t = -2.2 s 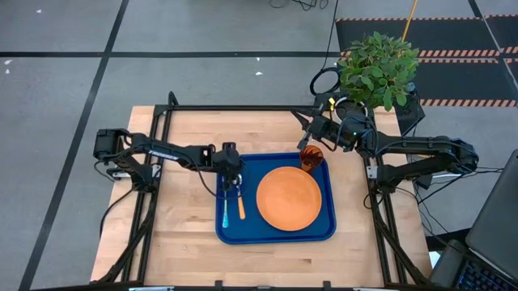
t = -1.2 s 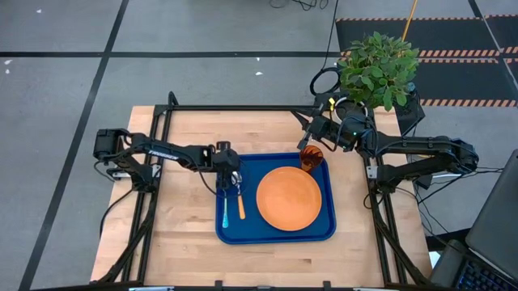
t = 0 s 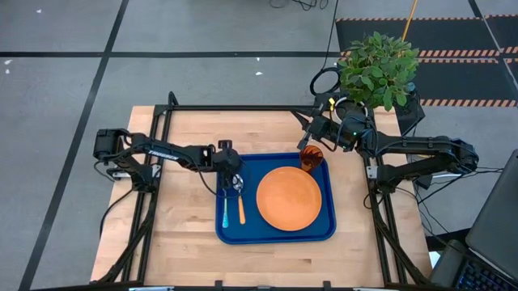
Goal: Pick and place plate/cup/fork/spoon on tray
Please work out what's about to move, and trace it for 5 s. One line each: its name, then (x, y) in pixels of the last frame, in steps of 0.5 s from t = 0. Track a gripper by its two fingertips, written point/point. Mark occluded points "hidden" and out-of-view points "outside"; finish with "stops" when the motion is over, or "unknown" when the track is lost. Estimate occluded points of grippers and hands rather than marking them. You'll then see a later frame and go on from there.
orange plate: (289, 199) (289, 199) (289, 199) (289, 199) (289, 199) (289, 199) (289, 199) (287, 198) (283, 197) (280, 197) (278, 197)
robot's left gripper: (237, 160)/(237, 168) (236, 162)/(236, 170) (237, 166)/(237, 174) (239, 166)/(239, 174) (245, 160)/(245, 168) (258, 179)/(256, 187) (265, 182)/(263, 190) (268, 186)/(265, 193) (262, 187)/(259, 194) (259, 184)/(256, 192) (259, 183)/(256, 191)

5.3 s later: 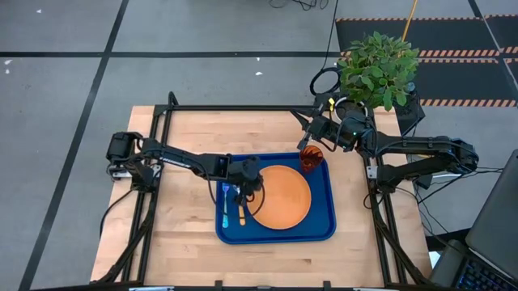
robot's left gripper: (262, 180)/(260, 188) (233, 155)/(233, 163) (235, 164)/(234, 172) (236, 169)/(235, 177) (235, 162)/(234, 170) (247, 150)/(248, 158) (238, 137)/(239, 146) (225, 147)/(226, 156) (213, 160)/(215, 168) (208, 177)/(210, 184) (202, 188)/(203, 195)
robot's right gripper: (290, 108)/(290, 108) (290, 108)/(290, 108) (290, 108)/(290, 108) (290, 108)/(290, 108) (290, 108)/(290, 108) (296, 108)/(296, 107) (315, 125)/(315, 125) (330, 144)/(330, 144) (339, 174)/(339, 174) (337, 188)/(338, 188) (337, 199)/(337, 199)

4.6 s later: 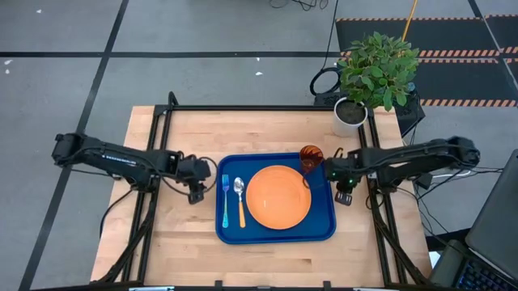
blue tray: (275, 198) (274, 198) (274, 198) (272, 198) (269, 196) (267, 195) stops
orange plate: (278, 197) (278, 198) (277, 198) (275, 197) (272, 196) (270, 195) stops
fork with light blue handle: (225, 200) (224, 200) (224, 200) (222, 200) (220, 198) (217, 197) stops
spoon with orange handle: (240, 202) (240, 202) (239, 202) (237, 202) (234, 199) (231, 198) stops
robot's left gripper: (205, 180)/(207, 187) (203, 190)/(204, 198) (213, 195)/(214, 202) (212, 193)/(213, 201) (209, 191)/(210, 199) (208, 191)/(208, 199) (206, 187)/(207, 195) (206, 187)/(207, 195) (205, 187)/(206, 194) (204, 187)/(205, 194) (195, 185)/(197, 192)
robot's right gripper: (338, 190)/(338, 190) (335, 201)/(335, 201) (332, 203)/(332, 203) (330, 203)/(330, 203) (325, 203)/(325, 202) (323, 201)/(323, 201) (322, 199)/(322, 199) (322, 198)/(322, 198) (324, 198)/(324, 198) stops

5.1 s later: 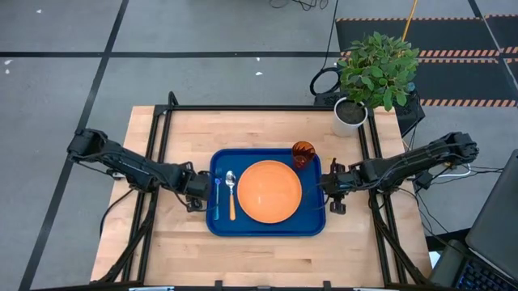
robot's left gripper: (196, 185)/(198, 192) (198, 174)/(200, 182) (206, 158)/(209, 167) (202, 163)/(203, 171) (193, 158)/(194, 166) (198, 167)/(198, 175) (202, 173)/(202, 173) (203, 169)/(203, 170) stops
robot's right gripper: (324, 194)/(324, 193) (323, 192)/(323, 192) (326, 175)/(326, 175) (332, 169)/(332, 169) (332, 170)/(332, 170) (329, 174)/(329, 174) (327, 178)/(327, 178) stops

